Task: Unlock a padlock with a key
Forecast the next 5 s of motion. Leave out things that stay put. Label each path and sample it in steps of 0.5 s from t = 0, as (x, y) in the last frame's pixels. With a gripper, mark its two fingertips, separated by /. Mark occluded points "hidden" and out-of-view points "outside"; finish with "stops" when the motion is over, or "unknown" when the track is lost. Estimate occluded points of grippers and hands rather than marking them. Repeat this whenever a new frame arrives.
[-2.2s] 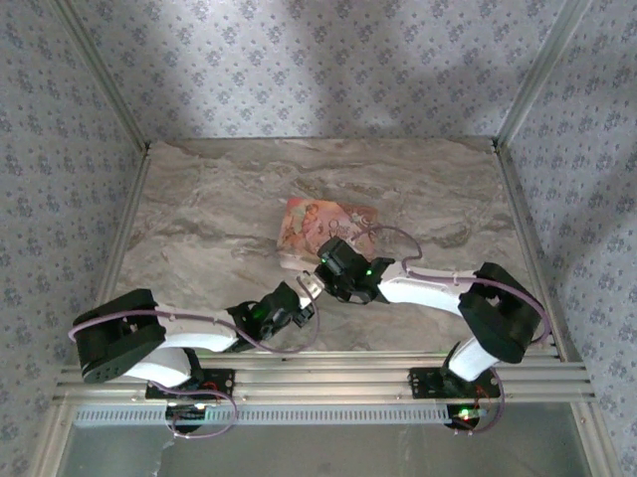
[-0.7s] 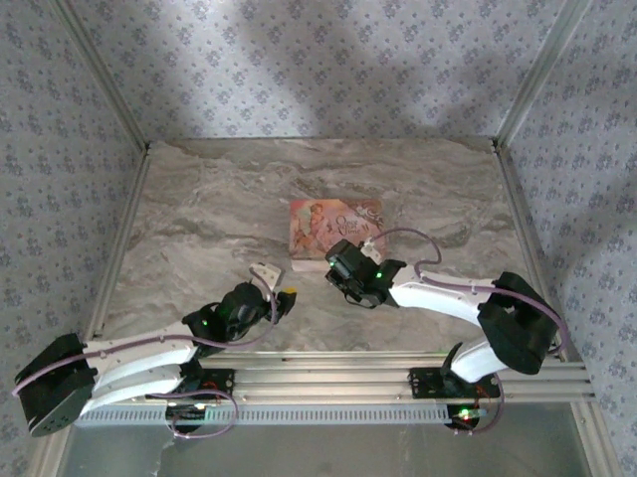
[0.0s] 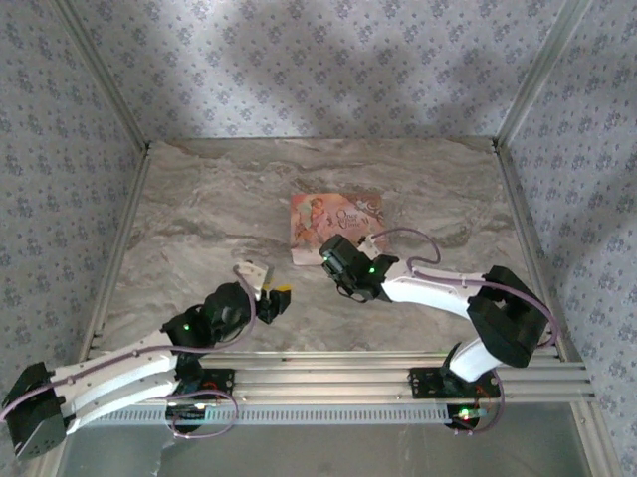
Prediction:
robot's left gripper: (272, 275)/(288, 283) (266, 279)/(282, 286) (261, 284)/(277, 291) (257, 287)/(271, 294) (259, 286)/(273, 293) (264, 276)/(280, 281) (258, 275)/(274, 280) (267, 246)/(282, 248) stops
robot's right gripper: (334, 266)/(336, 268) (332, 268)/(333, 270) (335, 263)/(336, 264) (334, 263)/(335, 265) (332, 260)/(333, 261) (332, 257)/(333, 259) (345, 264)/(346, 266) (345, 258)/(346, 260) (347, 266)/(348, 268) (350, 269)/(351, 271) (358, 266)/(359, 267)

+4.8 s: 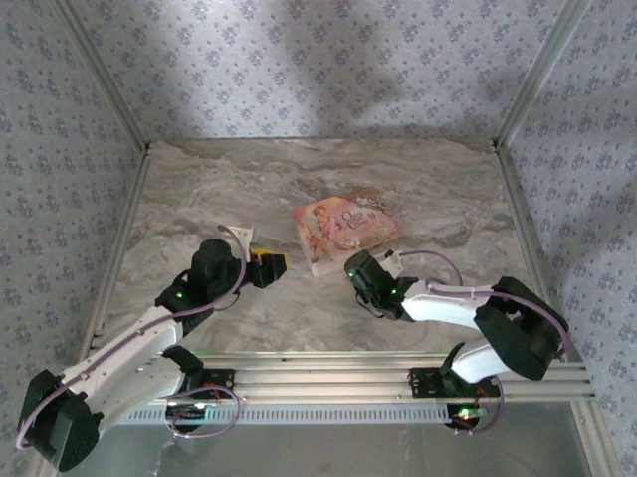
pink book-shaped box: (345, 230) (344, 225) (343, 221) (345, 222) (346, 218) stops
robot's left gripper: (270, 250)/(285, 253) (270, 251)/(284, 254) (270, 252)/(285, 255) (273, 255)/(289, 258) (276, 251)/(291, 255) (279, 244)/(295, 248) (279, 247)/(294, 251) (269, 249)/(287, 253) (242, 246)/(265, 250) (223, 262)/(246, 261) (224, 278)/(247, 276)
robot's right gripper: (356, 269)/(356, 270) (355, 259)/(356, 260) (354, 261)/(354, 262) (358, 250)/(359, 252) (363, 246)/(364, 247) (363, 251)/(363, 252) (372, 241)/(372, 242) (386, 226)/(386, 227) (349, 270)/(350, 271) (307, 298)/(309, 298) (299, 294)/(317, 297)

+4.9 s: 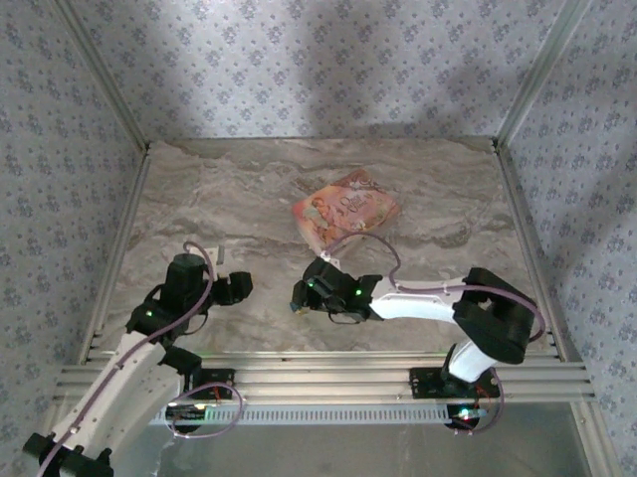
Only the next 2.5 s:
robot's left gripper: (223, 277)/(246, 275) (222, 270)/(255, 268) (203, 244)/(240, 248) (181, 246)/(216, 244) (184, 232)/(218, 231) (181, 228)/(214, 225)
robot's right gripper: (298, 296)/(314, 299) (319, 285)/(355, 286) (397, 259)/(435, 262) (442, 245)/(478, 253) (434, 240)/(468, 244) (432, 224)/(467, 228)

